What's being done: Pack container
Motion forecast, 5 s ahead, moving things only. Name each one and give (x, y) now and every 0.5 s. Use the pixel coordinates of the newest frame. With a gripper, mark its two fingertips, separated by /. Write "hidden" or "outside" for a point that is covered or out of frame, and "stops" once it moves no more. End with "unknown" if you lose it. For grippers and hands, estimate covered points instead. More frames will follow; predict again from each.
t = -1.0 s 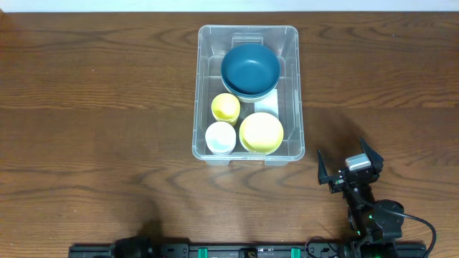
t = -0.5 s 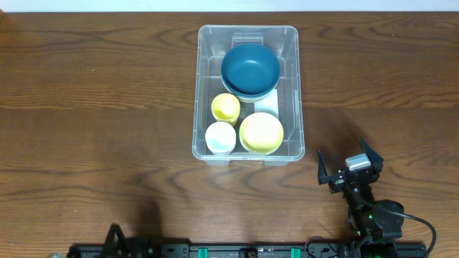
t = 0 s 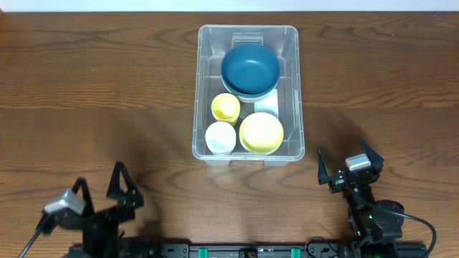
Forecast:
robot's left gripper: (85, 171)/(123, 158) (109, 141)/(145, 135) (115, 140)/(156, 141) (120, 142)/(159, 145) stops

